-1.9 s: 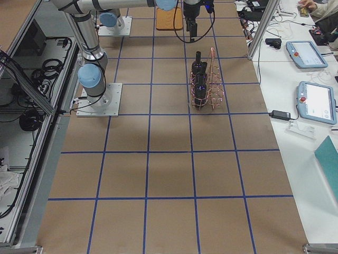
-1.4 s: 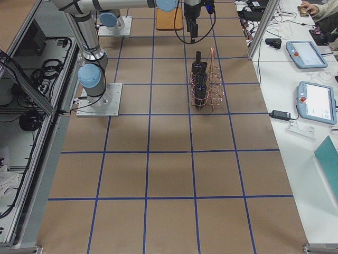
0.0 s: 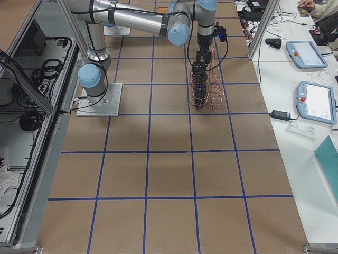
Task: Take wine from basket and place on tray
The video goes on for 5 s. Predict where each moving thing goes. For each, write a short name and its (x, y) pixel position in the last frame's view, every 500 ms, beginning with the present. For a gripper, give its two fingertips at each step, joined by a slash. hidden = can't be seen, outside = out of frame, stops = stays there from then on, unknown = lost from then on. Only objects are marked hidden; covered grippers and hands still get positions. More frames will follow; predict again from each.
dark wine bottle: (201, 81) (201, 81) (201, 81) (201, 81) (201, 81) (201, 81) (199, 74) (196, 63) (191, 50) (178, 35) (178, 36)
robot's right gripper: (202, 55)/(206, 66) (204, 58)/(207, 69) (204, 61)/(207, 70) (204, 63)/(206, 70) (204, 64)/(206, 70) (204, 65)/(205, 69) (203, 63)/(205, 67) (201, 47)/(202, 51) (192, 30)/(192, 34) (180, 16)/(179, 20) (178, 19)/(178, 22)

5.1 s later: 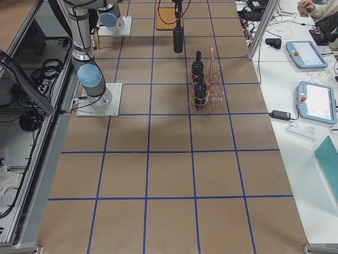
dark wine bottle: (178, 36) (178, 39) (178, 42) (178, 42) (178, 42) (178, 42) (178, 42) (178, 42) (178, 40) (176, 34) (175, 28)
robot's left gripper: outside outside outside outside outside outside outside/(180, 4) (181, 13)/(183, 19) (177, 22)/(179, 29) (175, 25)/(175, 28) (173, 15)/(173, 18)
robot's right gripper: (179, 20)/(179, 23) (180, 23)/(179, 25) (180, 23)/(179, 26) (184, 18)/(184, 26) (192, 27)/(194, 37) (187, 32)/(189, 42) stops

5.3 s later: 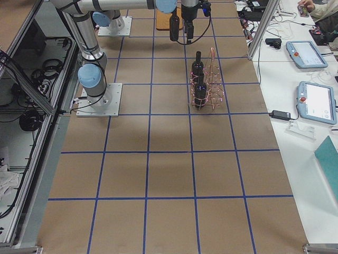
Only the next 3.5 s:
dark wine bottle: (174, 25) (169, 9) (168, 4) (168, 5) stops
robot's left gripper: (171, 7)/(171, 10) outside outside outside outside outside outside outside

